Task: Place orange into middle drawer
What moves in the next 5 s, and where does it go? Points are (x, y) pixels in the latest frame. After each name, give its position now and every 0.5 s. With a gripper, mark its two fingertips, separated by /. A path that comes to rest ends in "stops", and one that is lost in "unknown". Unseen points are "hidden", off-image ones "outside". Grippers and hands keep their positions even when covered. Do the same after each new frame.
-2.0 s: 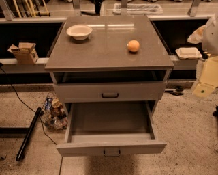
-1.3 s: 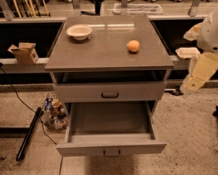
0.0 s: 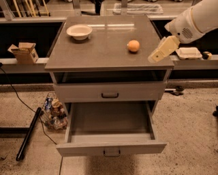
orange: (134, 46) (134, 46) (134, 46) (134, 46) (134, 46) (134, 46) (134, 46) (134, 46) (137, 44) (138, 48) (140, 51)
beige robot gripper: (150, 61)/(154, 54) (139, 54)/(142, 47) (128, 49)/(132, 43) (127, 50)/(131, 44) (127, 52)/(130, 44) (126, 52)/(129, 43) (125, 52)/(130, 42) (129, 49)/(132, 43) (131, 48)/(135, 41) (133, 51)/(137, 44) (135, 55)/(139, 46)

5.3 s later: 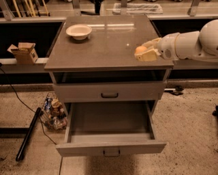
orange: (141, 53) (145, 68) (142, 81) (140, 88) (134, 108) (125, 119) (122, 123) (120, 125) (119, 126) (117, 125) (116, 124)
beige robot gripper: (136, 57)/(140, 48) (138, 72)/(144, 61) (136, 85)/(142, 74) (134, 92)/(140, 81) (128, 112)/(135, 102) (120, 123)/(126, 113) (116, 127)/(123, 118) (115, 128)/(122, 119) (113, 129)/(120, 121) (112, 128)/(118, 120) (111, 126)/(116, 120)

